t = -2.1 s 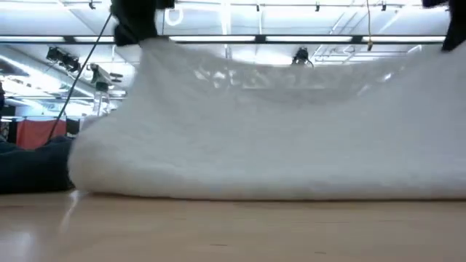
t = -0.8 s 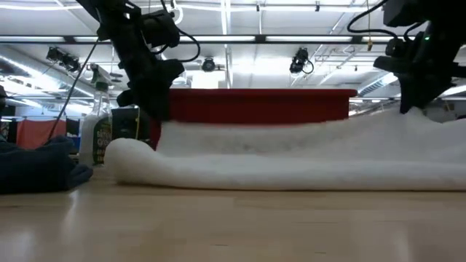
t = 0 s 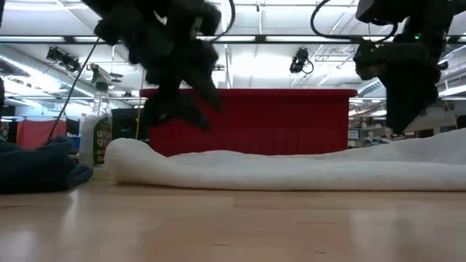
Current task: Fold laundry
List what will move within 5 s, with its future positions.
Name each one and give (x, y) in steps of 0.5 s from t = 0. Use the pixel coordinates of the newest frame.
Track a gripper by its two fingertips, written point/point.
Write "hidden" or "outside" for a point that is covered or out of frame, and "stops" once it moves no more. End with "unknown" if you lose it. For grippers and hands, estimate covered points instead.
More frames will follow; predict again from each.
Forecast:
white garment: (302, 166) (302, 172) (315, 176) (290, 172) (269, 167) (269, 167) (269, 167) (275, 154) (270, 111) (249, 128) (231, 145)
robot's left gripper: (212, 124)/(223, 105) (178, 191)/(197, 178) (143, 192)/(142, 195) (147, 139)/(143, 142) outside (146, 57)/(49, 23) (174, 132)/(42, 139) (161, 225)/(158, 227) outside (122, 68)/(122, 68) (154, 98)/(154, 98)
robot's right gripper: (389, 125)/(397, 131) (447, 199)/(446, 194) (362, 189)/(382, 210) (243, 92)/(265, 123) (439, 52)/(380, 75) outside/(428, 109) outside outside/(465, 206) outside (334, 64)/(333, 67) (264, 100)/(264, 102)

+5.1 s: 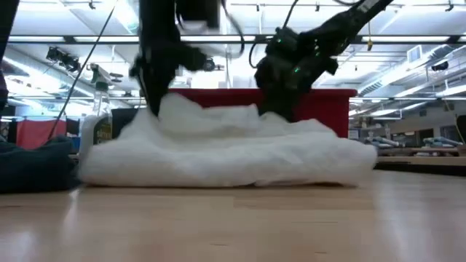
white garment: (227, 148) (226, 159) (230, 160) (251, 162) (277, 172) (277, 172) (281, 166) (276, 142) (263, 135) (257, 154) (272, 155)
robot's left gripper: (156, 115)/(156, 115) (148, 127)/(152, 127) (176, 94)/(179, 88) (172, 196)/(173, 199) (204, 60)/(207, 42) (156, 121)/(129, 103) (167, 197)/(162, 209) (185, 15)/(185, 11) (167, 117)/(168, 117) (181, 152)/(190, 148) (207, 99)/(217, 90)
robot's right gripper: (254, 118)/(254, 119) (265, 124)/(277, 129) (278, 112)/(281, 122) (348, 180)/(347, 185) (446, 116)/(431, 134) outside/(465, 140) outside/(447, 195) outside (353, 130)/(353, 131) (316, 125)/(326, 140) (307, 81)/(310, 100)

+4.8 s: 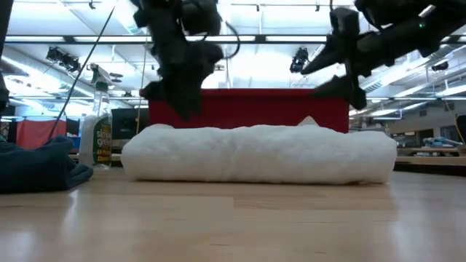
white garment: (259, 154) (290, 156) (321, 158) (329, 156) (329, 156) (422, 151) (430, 150) stops
robot's left gripper: (188, 122)/(198, 116) (201, 124)/(211, 117) (255, 162)/(276, 145) (346, 58)/(360, 31) (287, 35)/(300, 15) (250, 49)/(261, 37) (249, 52)/(258, 43) (233, 80)/(241, 75) (211, 106)/(214, 102) (204, 72)/(208, 68) (208, 111)/(213, 107)
robot's right gripper: (302, 76)/(308, 96) (313, 116)/(315, 129) (365, 164)/(367, 169) (353, 106)/(357, 112) (338, 124)/(342, 131) (442, 161)/(440, 165) (382, 27)/(380, 41) (298, 24)/(298, 29) (266, 68)/(270, 71) (262, 120)/(266, 123) (277, 125)/(282, 127)

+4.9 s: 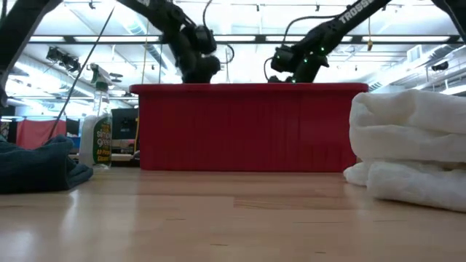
turquoise shorts with tag: hidden hidden hidden (269, 88) (256, 51) (254, 92) (261, 151) (258, 167) (258, 167) (257, 169) (231, 146)
robot's left gripper: (207, 107)/(211, 103) (222, 105)/(227, 101) (223, 91)/(229, 86) (217, 29)/(220, 23) outside outside (188, 3)/outside (247, 72)/(248, 60) (253, 135)/(244, 123) (271, 140)/(266, 132) (234, 93)/(234, 93)
robot's right gripper: (271, 127)/(276, 129) (288, 142)/(295, 145) (290, 137)/(291, 137) (276, 37)/(276, 38) outside (269, 16)/(269, 18) (248, 95)/(250, 111) (321, 79)/(323, 92) (359, 82)/(364, 99) (355, 79)/(360, 96) (366, 81)/(373, 94)

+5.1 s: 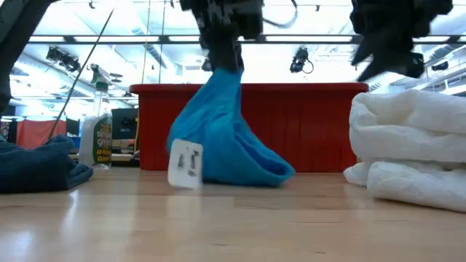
turquoise shorts with tag: (224, 140) (201, 102) (188, 84) (162, 82) (161, 96) (204, 95) (220, 105) (204, 133) (189, 162) (189, 165) (183, 165)
robot's left gripper: (233, 76)/(233, 76) outside outside outside outside (190, 18)/(190, 17) (170, 88)/(170, 88) (160, 118)/(160, 118) (156, 145)/(159, 144) (144, 136)/(150, 133) (127, 153)/(131, 149)
robot's right gripper: (356, 69)/(363, 84) (284, 59)/(290, 72) (247, 69)/(255, 88) (222, 59)/(224, 85) (222, 47)/(221, 50) (264, 33)/(264, 34) (338, 94)/(338, 96) (293, 108)/(294, 109) (271, 149)/(278, 155) (264, 145)/(281, 159) (239, 175)/(257, 191)

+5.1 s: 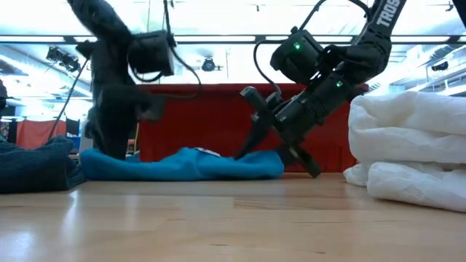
turquoise shorts with tag: (182, 165) (191, 164) (320, 131) (275, 120) (237, 148) (288, 159) (296, 159) (295, 160) (295, 162) (293, 160) (324, 82)
robot's left gripper: (116, 170)/(120, 167) (133, 175)/(137, 172) (169, 144)/(173, 139) (193, 111)/(197, 105) (143, 128)/(144, 126) (160, 125)/(161, 122) (184, 116)/(188, 109) (219, 126)/(231, 107) (248, 179)/(266, 163) (258, 177)/(259, 176) (280, 69)/(280, 67)
robot's right gripper: (241, 178)/(256, 191) (245, 175)/(246, 175) (328, 90)/(328, 90) (259, 56)/(259, 57) (238, 122)/(239, 122) (302, 149)/(303, 150) (305, 137)/(325, 143) (307, 139)/(331, 146) (318, 183)/(343, 186) (310, 177)/(312, 178) (341, 95)/(342, 97)

